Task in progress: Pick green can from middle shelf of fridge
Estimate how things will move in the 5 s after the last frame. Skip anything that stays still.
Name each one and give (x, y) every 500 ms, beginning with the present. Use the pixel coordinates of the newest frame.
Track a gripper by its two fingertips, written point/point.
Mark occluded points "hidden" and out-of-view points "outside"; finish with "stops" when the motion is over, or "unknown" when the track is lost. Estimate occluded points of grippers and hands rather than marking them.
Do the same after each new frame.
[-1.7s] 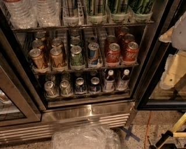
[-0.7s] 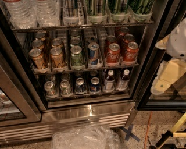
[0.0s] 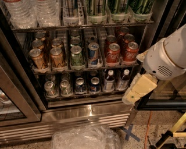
robot gripper: (125, 102)/(137, 57) (117, 104)/(130, 61) (104, 109)/(119, 69) (90, 105)/(112, 72) (85, 101)/(109, 71) (83, 98)/(110, 70) (75, 88)/(107, 61) (68, 79)/(104, 53) (63, 81)/(100, 55) (55, 85)/(92, 58) (46, 88)/(85, 61)

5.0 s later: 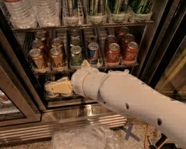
robot gripper: (46, 88)/(85, 61) (51, 87)/(85, 62) (52, 87)/(85, 63) (51, 85)/(86, 64) (52, 83)/(88, 64) (55, 79)/(86, 63) (58, 76)/(86, 62) (61, 74)/(87, 62) (68, 68)/(84, 62) (69, 65)/(85, 59) (69, 62)/(85, 56)

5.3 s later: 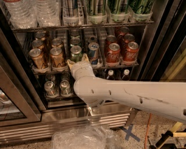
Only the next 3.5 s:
green soda can: (77, 56) (77, 56) (76, 56) (76, 56) (76, 56) (76, 55) (76, 53) (75, 52)
green soda can: (75, 39) (75, 39) (75, 39) (75, 39) (75, 39) (75, 39) (75, 40) (76, 43)
robot gripper: (68, 60)/(85, 54) (68, 58)/(85, 53) (68, 58)/(84, 52) (68, 58)/(83, 52) (68, 57)/(83, 52) (68, 57)/(83, 51) (67, 55)/(83, 48) (67, 56)/(83, 48)

